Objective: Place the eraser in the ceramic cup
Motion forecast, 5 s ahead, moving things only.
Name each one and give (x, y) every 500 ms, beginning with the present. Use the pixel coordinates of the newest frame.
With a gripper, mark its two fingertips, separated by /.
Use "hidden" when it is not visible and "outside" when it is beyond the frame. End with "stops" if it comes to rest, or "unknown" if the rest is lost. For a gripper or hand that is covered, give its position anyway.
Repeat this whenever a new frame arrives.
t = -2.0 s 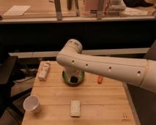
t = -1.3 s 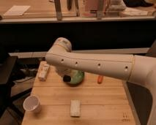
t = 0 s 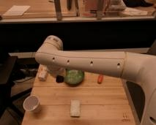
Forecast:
black eraser: (60, 78) (58, 78) (56, 79) (53, 79) (51, 82) (48, 83) (45, 85) (43, 87) (38, 89) (35, 90) (32, 92)
robot's right gripper: (58, 79)/(56, 80) (57, 80)/(55, 80) (55, 80)/(53, 80) (52, 81)/(50, 81) (49, 83)/(48, 84) (46, 85)/(44, 86) (43, 87)/(42, 88) (41, 89)/(39, 90) (36, 91)/(34, 92) (31, 93)/(30, 94) (29, 95)/(27, 96)

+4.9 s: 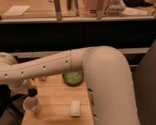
black eraser: (32, 92) (31, 93) (30, 94) (29, 96) (29, 97) (30, 98) (30, 98) (31, 99) (31, 100) (31, 100) (28, 102)
robot's right gripper: (30, 94)/(29, 95) (28, 96)/(26, 97) (26, 98)/(25, 99) (26, 99)/(24, 100) (26, 100)/(24, 101) (26, 101)/(25, 102) (27, 102)/(25, 103) (28, 102)/(24, 105) (30, 101)/(24, 106) (32, 100)/(22, 108) (32, 100)/(22, 108)

